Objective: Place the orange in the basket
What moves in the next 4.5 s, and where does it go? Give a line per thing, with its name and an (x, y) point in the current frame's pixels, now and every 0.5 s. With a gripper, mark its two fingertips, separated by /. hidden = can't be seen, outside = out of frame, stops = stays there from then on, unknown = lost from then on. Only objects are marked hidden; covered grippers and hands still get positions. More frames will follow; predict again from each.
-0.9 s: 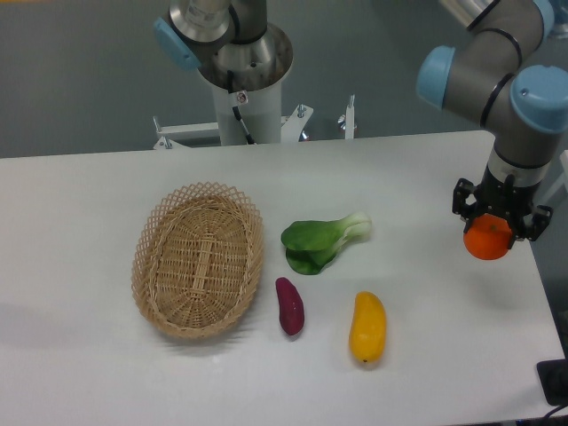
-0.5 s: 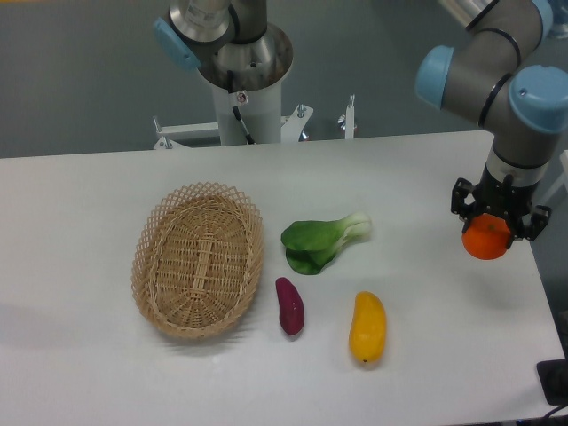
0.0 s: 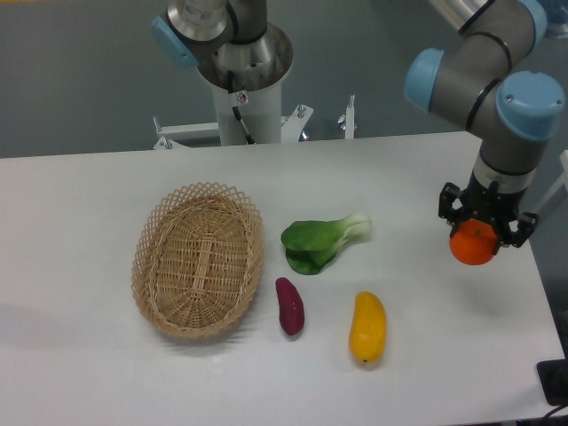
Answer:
orange: (473, 243) (422, 245) (341, 259) (257, 267) (206, 265) (195, 262) stops
gripper: (490, 246)/(466, 237) (433, 251)/(412, 240) (361, 264)/(341, 253) (268, 276)/(249, 261) (210, 274)/(195, 258) (208, 275)/(178, 241) (242, 277)/(207, 246) (385, 267)/(338, 245) (461, 242)/(413, 219) (483, 242)/(436, 216)

